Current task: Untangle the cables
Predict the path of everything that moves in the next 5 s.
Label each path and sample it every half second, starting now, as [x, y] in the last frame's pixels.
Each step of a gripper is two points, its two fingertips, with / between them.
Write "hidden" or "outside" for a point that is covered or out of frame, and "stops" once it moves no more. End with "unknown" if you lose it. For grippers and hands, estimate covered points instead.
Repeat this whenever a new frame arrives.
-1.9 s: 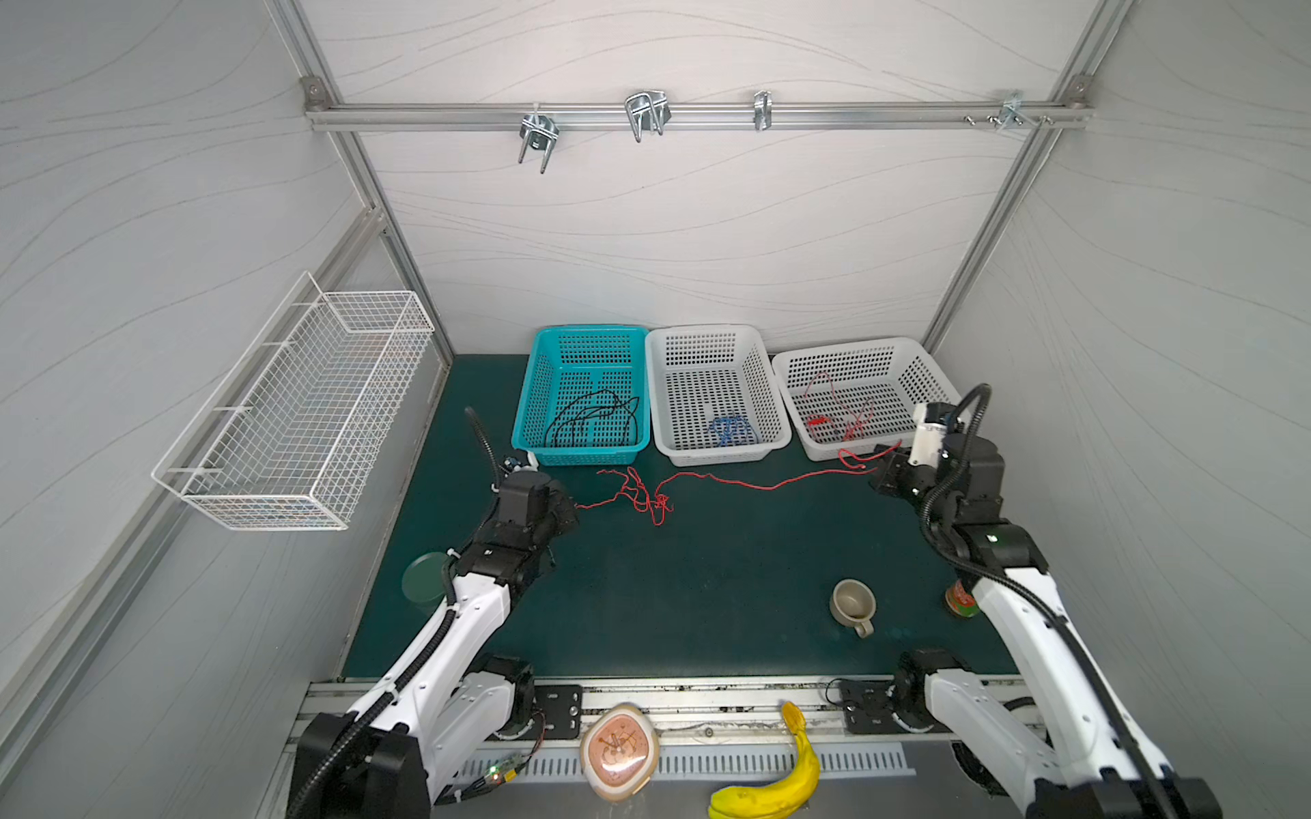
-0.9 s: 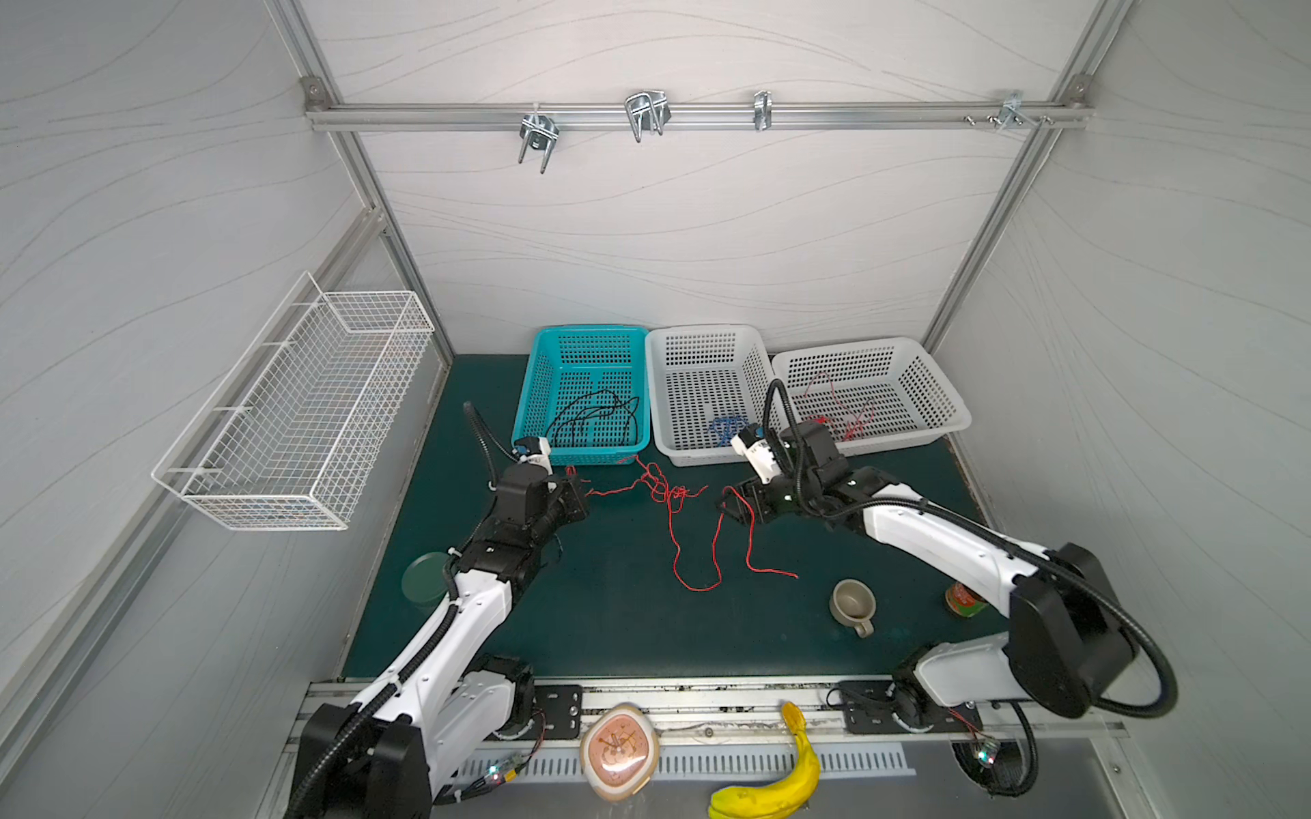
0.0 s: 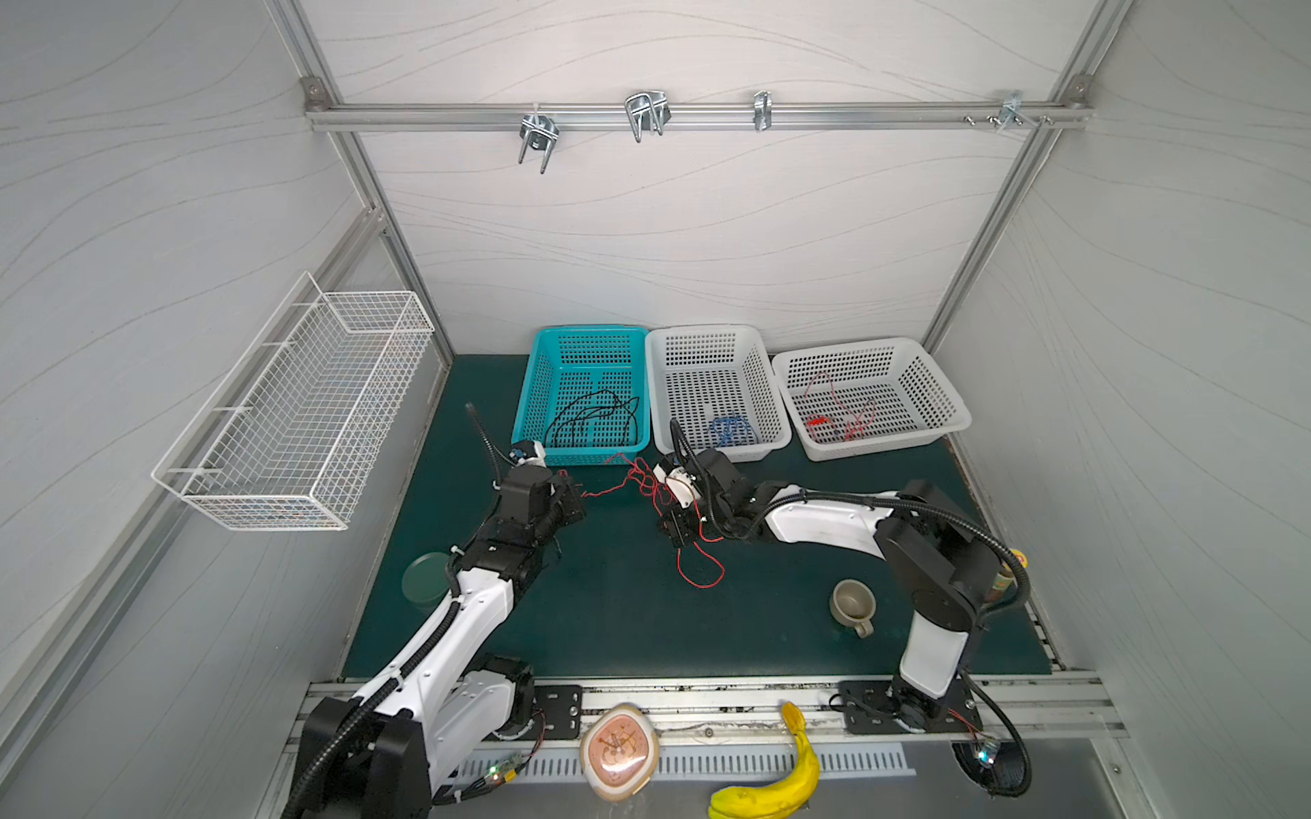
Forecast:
long red cable: [690, 534] [731, 528] [805, 510] [823, 443] [848, 385] [849, 404] [851, 412] [852, 416] [844, 422] [852, 411] [853, 409]
curly red cable: [631, 485] [634, 507] [602, 499] [620, 497] [656, 506] [688, 514] [706, 516] stops
left gripper: [584, 493]/[584, 502] [572, 502]/[572, 510] [558, 505]/[558, 514] [572, 499]/[572, 507] [595, 496]/[595, 504] [620, 489]/[620, 497] [640, 484]/[640, 492] [647, 485]/[647, 493] stops
right gripper: [660, 520]/[666, 528] [709, 512]/[714, 520] [786, 495]/[789, 505] [805, 436]/[807, 446] [831, 389]/[833, 399] [828, 402]/[832, 411] [832, 409]/[836, 417] [840, 393]/[843, 405] [831, 400]/[833, 414] [838, 385]/[840, 398] [833, 399]/[838, 410]

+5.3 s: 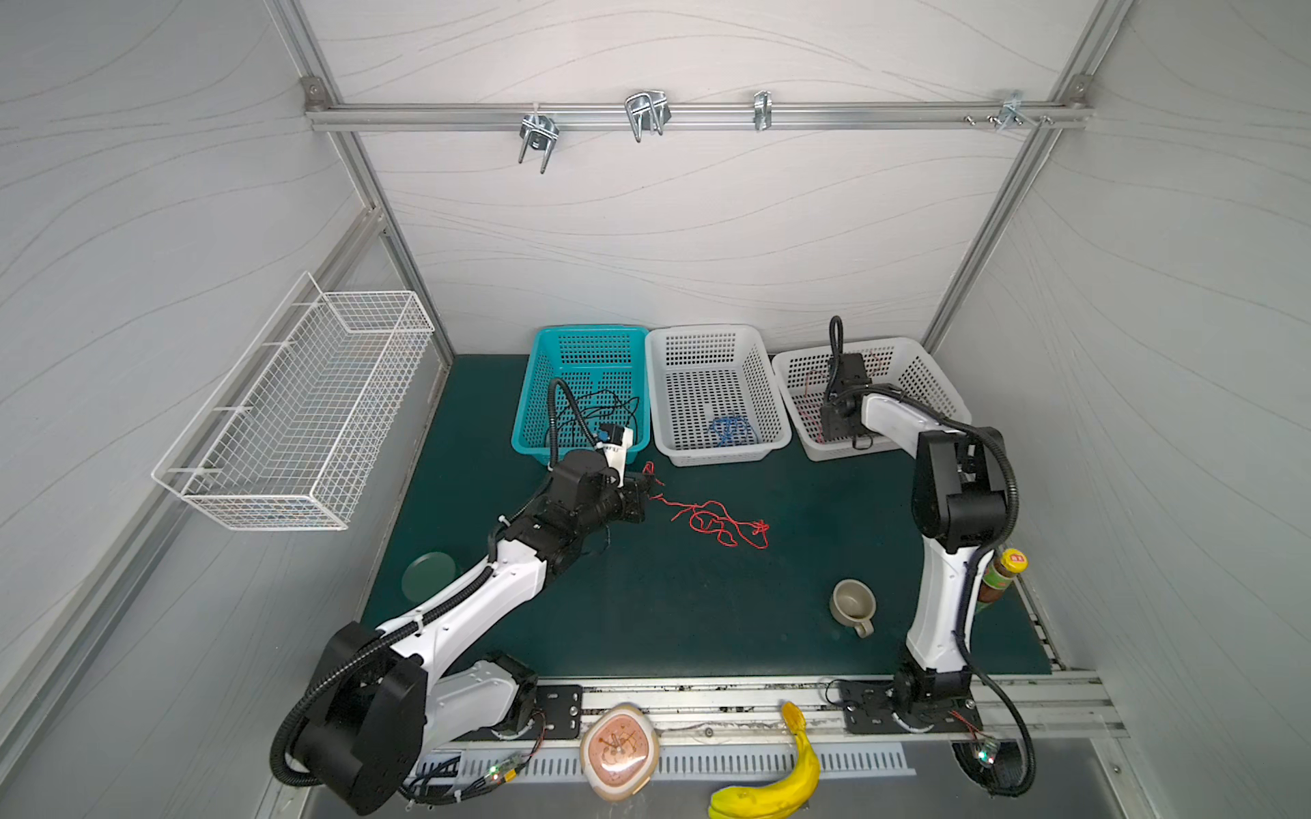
long red cable: [850, 414] [873, 420] stops
curly red cable: [715, 520] [721, 520] [725, 520] [730, 513] [731, 506] [724, 500] [779, 473] [846, 429] stops
left gripper: [653, 483]/[653, 491] [658, 479]/[658, 487] [663, 476]/[663, 484] [667, 466]/[667, 474] [669, 455]/[670, 465] [668, 447]/[670, 459] [643, 448]/[651, 470] [622, 464]/[634, 479] [611, 472]/[626, 479] [590, 477]/[607, 483] [567, 482]/[589, 488]
right gripper: [823, 424]/[832, 434] [850, 403]/[852, 422] [785, 418]/[800, 441] [733, 453]/[750, 477] [709, 477]/[721, 497] [709, 481]/[717, 492] [759, 456]/[763, 465] [829, 409]/[833, 419] [820, 405]/[826, 419] [825, 431]/[837, 441] [832, 459]/[849, 463]

